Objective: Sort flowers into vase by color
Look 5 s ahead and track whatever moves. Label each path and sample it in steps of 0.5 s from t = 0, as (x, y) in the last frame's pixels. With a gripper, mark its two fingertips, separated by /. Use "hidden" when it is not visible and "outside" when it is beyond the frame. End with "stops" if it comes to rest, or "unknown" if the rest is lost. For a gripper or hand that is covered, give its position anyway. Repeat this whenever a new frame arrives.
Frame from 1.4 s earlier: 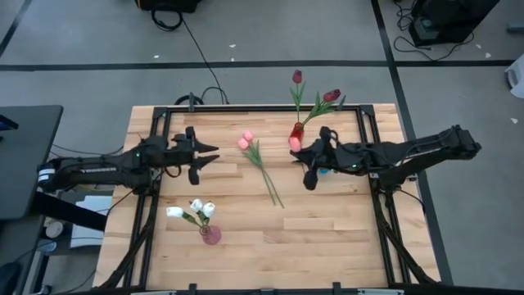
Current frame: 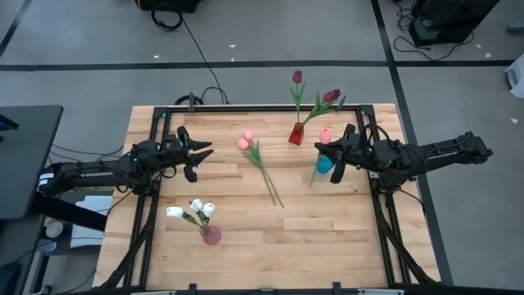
pink tulip: (319, 156) (319, 156) (319, 156) (320, 153) (332, 140) (339, 137) (336, 142) (333, 147) (325, 148) stops
robot's right gripper: (315, 145)/(315, 144) (315, 145)/(315, 144) (315, 145)/(315, 145) (315, 142)/(315, 142) (329, 128)/(329, 128) (345, 124)/(345, 123) (343, 128)/(343, 128) (333, 139)/(335, 134) (335, 151)/(337, 145) (322, 174)/(324, 168) (305, 190)/(307, 184)

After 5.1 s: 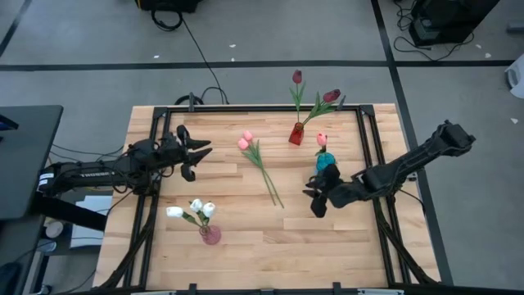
pink tulip: (260, 170) (258, 171) (256, 172) (254, 174) (260, 174) (266, 174) (267, 179) (267, 179) (267, 180) stops
pink tulip: (260, 165) (259, 166) (257, 166) (255, 167) (261, 167) (267, 167) (268, 167) (268, 167) (265, 169) (263, 171) (262, 175)
robot's left gripper: (211, 142)/(212, 149) (211, 145)/(212, 151) (213, 144)/(213, 150) (214, 145)/(215, 150) (222, 154)/(221, 160) (221, 166)/(217, 172) (235, 174)/(234, 180) stops
robot's right gripper: (303, 192)/(306, 186) (289, 202)/(292, 197) (280, 209)/(283, 203) (281, 208)/(281, 207) (287, 200)/(287, 200) (296, 183)/(296, 183) (282, 203)/(283, 202) (264, 207)/(268, 198) (264, 185)/(269, 178) (272, 187)/(274, 183) (272, 188)/(272, 188)

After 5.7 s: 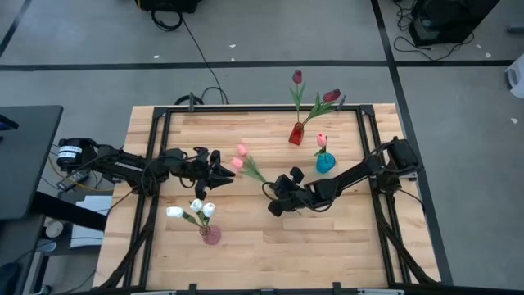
pink tulip: (263, 182) (262, 183) (263, 183) (271, 182) (280, 174) (295, 161) (316, 150) (296, 163) (271, 164) (263, 159) (256, 154)
robot's left gripper: (236, 176)/(234, 181) (236, 176)/(234, 181) (235, 177)/(233, 182) (235, 172)/(233, 176) (241, 166)/(239, 172) (220, 156)/(220, 163) (221, 162)/(220, 168) (239, 163)/(238, 169) (252, 173)/(251, 179) (254, 183)/(251, 190) (253, 187)/(251, 194)
robot's right gripper: (270, 186)/(270, 186) (269, 188)/(269, 188) (273, 190)/(273, 190) (281, 190)/(281, 190) (288, 180)/(288, 180) (301, 169)/(301, 169) (321, 157)/(321, 157) (301, 171)/(301, 171) (275, 172)/(275, 172) (262, 167)/(262, 167) (261, 161)/(261, 161)

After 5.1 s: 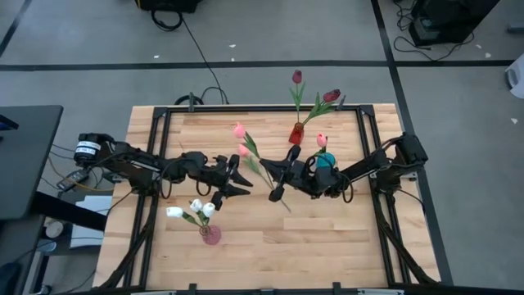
pink tulip: (255, 153) (255, 153) (255, 153) (255, 151) (256, 149) (256, 148) (255, 151) (252, 162) (251, 165) (256, 169) (262, 172)
robot's left gripper: (253, 187)/(251, 194) (253, 187)/(251, 194) (253, 187)/(251, 194) (253, 187)/(251, 194) (264, 194)/(261, 201) (267, 176)/(267, 183) (267, 171)/(267, 178) (270, 170)/(270, 177) (271, 176)/(271, 177) (266, 185)/(266, 186) (263, 190)/(263, 190)
robot's right gripper: (260, 161)/(260, 161) (260, 160)/(260, 160) (260, 160)/(260, 160) (260, 160)/(260, 160) (260, 155)/(260, 155) (261, 155)/(261, 155) (260, 158)/(260, 158) (257, 168)/(257, 168) (257, 170)/(257, 169) (258, 180)/(260, 173) (258, 175)/(260, 169)

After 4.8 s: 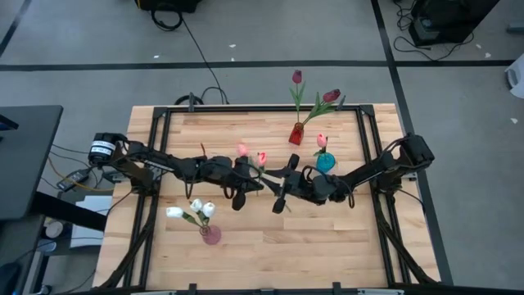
pink tulip: (260, 172) (266, 173) (273, 174) (312, 167) (341, 143) (346, 131) (342, 135) (335, 147) (327, 158) stops
robot's left gripper: (264, 187)/(264, 188) (262, 190)/(262, 190) (261, 184)/(261, 191) (249, 177)/(249, 188) (246, 177)/(245, 187) (246, 174)/(246, 184) (246, 174)/(246, 184) (246, 174)/(246, 184) (246, 175)/(246, 185) stops
robot's right gripper: (259, 178)/(261, 171) (258, 170)/(258, 169) (267, 174)/(267, 174) (313, 171)/(313, 170) (343, 143)/(343, 143) (347, 131)/(347, 131) (342, 130)/(342, 130) (329, 146)/(332, 143) (325, 159)/(329, 153) (328, 162)/(333, 155) (325, 193)/(326, 185)

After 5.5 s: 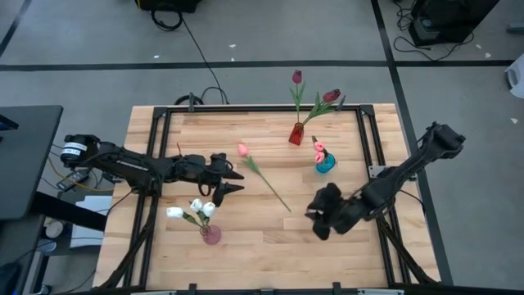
pink tulip: (263, 176) (263, 176) (263, 176) (261, 177) (257, 182) (258, 169) (255, 153) (244, 153) (248, 156) (261, 155) (274, 154)
robot's left gripper: (244, 179)/(244, 189) (246, 173)/(247, 182) (237, 164)/(238, 173) (238, 168)/(239, 177) (239, 171)/(239, 180) (241, 171)/(241, 180) (254, 179)/(253, 188) (255, 167)/(253, 176) (258, 164)/(258, 169) (269, 175)/(269, 175) (288, 163)/(288, 163)
robot's right gripper: (306, 216)/(309, 209) (288, 219)/(292, 212) (283, 212)/(287, 205) (284, 214)/(287, 208) (288, 212)/(288, 212) (295, 198)/(295, 198) (289, 187)/(289, 187) (282, 193)/(282, 193) (281, 195)/(281, 194) (288, 205)/(291, 197) (320, 177)/(323, 168)

